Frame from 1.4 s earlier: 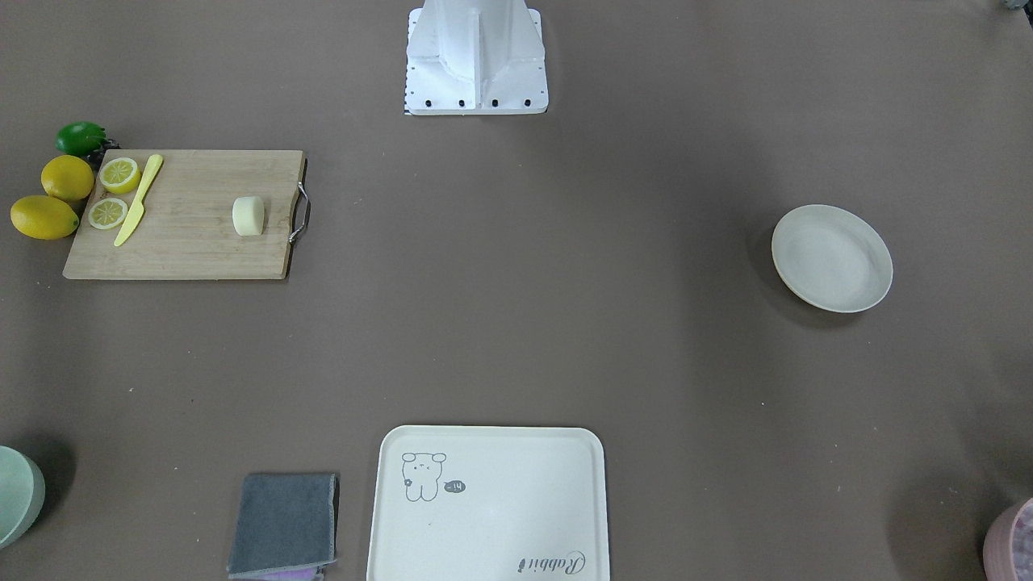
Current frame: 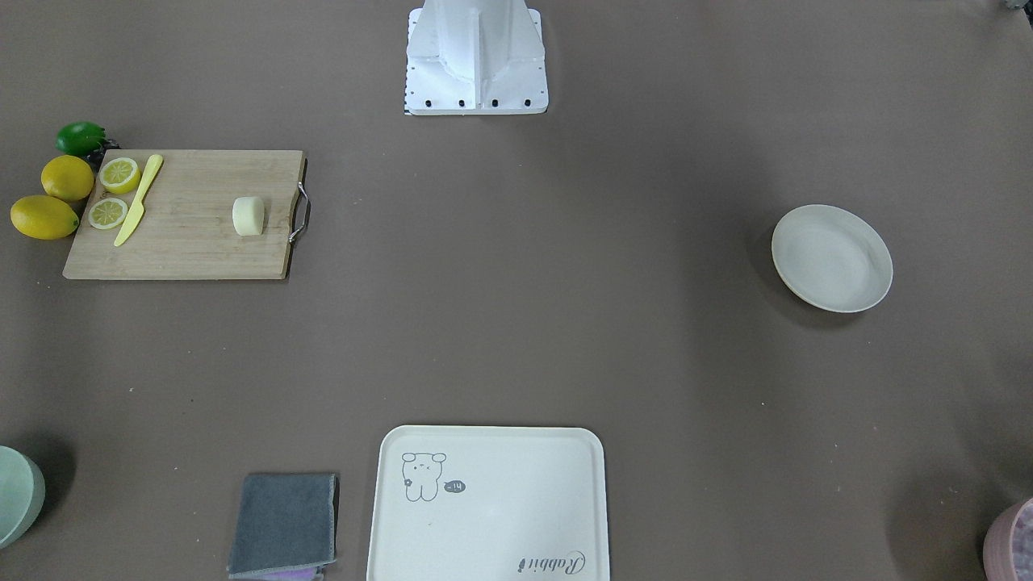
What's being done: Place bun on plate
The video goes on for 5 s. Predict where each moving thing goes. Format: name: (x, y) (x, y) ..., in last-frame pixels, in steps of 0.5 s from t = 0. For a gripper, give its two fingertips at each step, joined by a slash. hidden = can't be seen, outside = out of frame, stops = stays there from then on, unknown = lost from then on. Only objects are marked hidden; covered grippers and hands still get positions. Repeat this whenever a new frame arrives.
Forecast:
round white plate: (831, 258) (831, 258) (831, 258) (831, 258) (831, 258) (831, 258) (830, 258) (826, 259) (821, 260) (769, 266) (697, 275)
robot's left gripper: outside outside outside (1016, 290)/(957, 278) (959, 296)/(909, 280) (930, 293)/(886, 277) (907, 289)/(874, 276) (895, 287)/(872, 278) (883, 279)/(881, 278) (858, 270)/(856, 269) (766, 285)/(764, 285)

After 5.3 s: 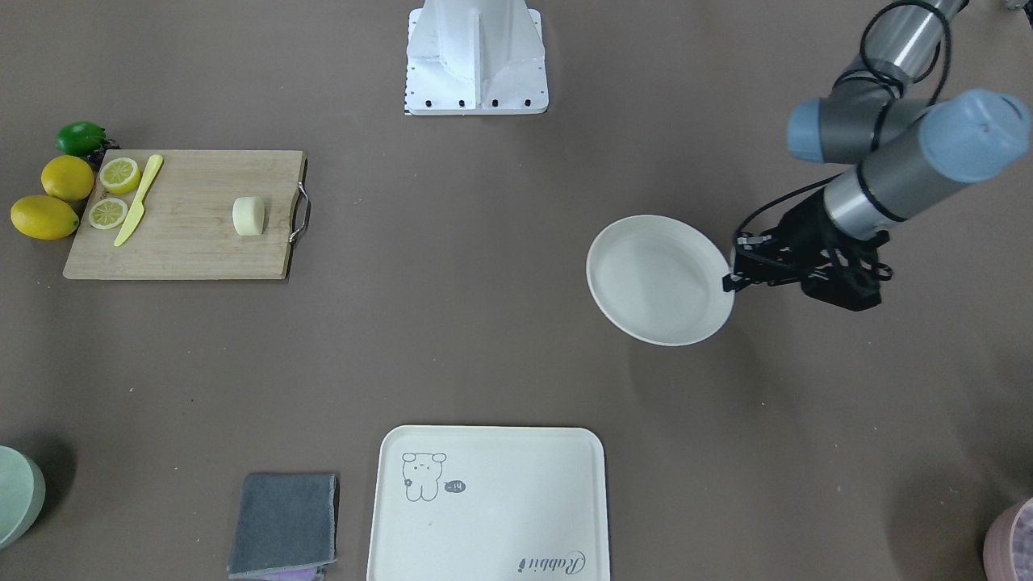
round white plate: (660, 279) (585, 266) (510, 253) (472, 247) stops
robot's left gripper: (683, 287)/(681, 287) (568, 261)/(566, 261) (535, 236)/(526, 233) (566, 237)/(515, 223) (645, 270)/(590, 255) (712, 292)/(655, 277) (757, 313)/(698, 302) (804, 337)/(744, 330) (839, 351)/(777, 345) (848, 351)/(786, 346) (857, 356)/(795, 352)
robot's right gripper: outside outside outside outside outside (39, 254)/outside (165, 229)/(104, 248) (257, 217)/(199, 229) (281, 212)/(224, 222) (278, 215)/(223, 224) (263, 219)/(240, 222)

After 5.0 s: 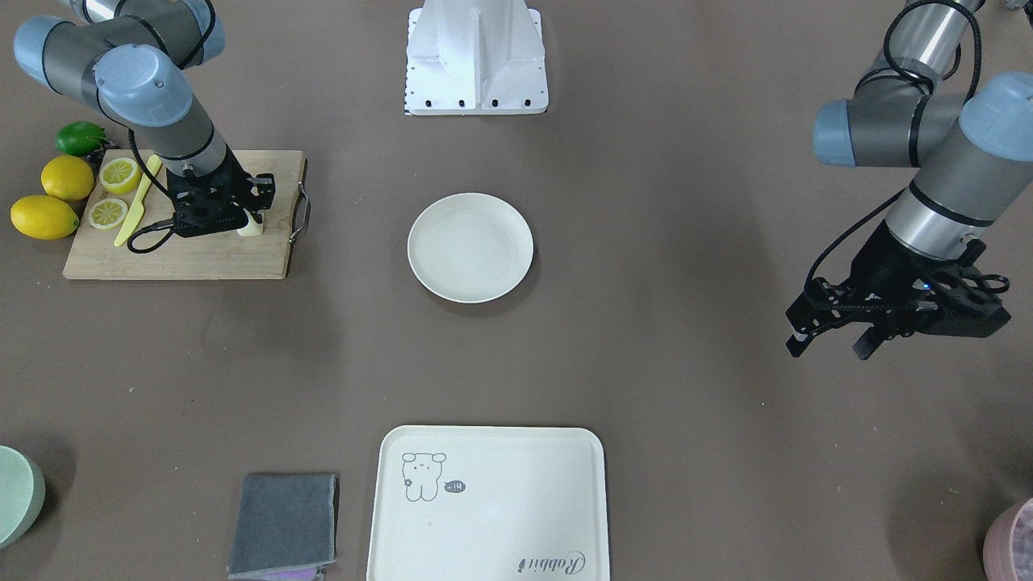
small pale bun: (249, 215) (311, 215) (373, 215) (435, 215) (465, 226) (458, 238) (445, 250) (433, 261) stops
robot's left gripper: (857, 355)/(795, 352) (856, 356)/(793, 353) (851, 354)/(789, 350) (844, 353)/(782, 348) (829, 350)/(768, 345) (828, 350)/(767, 344) (834, 351)/(772, 347) (889, 363)/(826, 361) outside/(997, 368) outside outside
robot's right gripper: (264, 218)/(238, 222) (277, 218)/(270, 219) (356, 216)/(350, 219) (436, 215)/(431, 217) (472, 230)/(468, 232) (486, 228)/(467, 236) (498, 221)/(447, 243) (463, 254)/(406, 277) (334, 315)/(266, 341) (158, 358)/(75, 383) outside

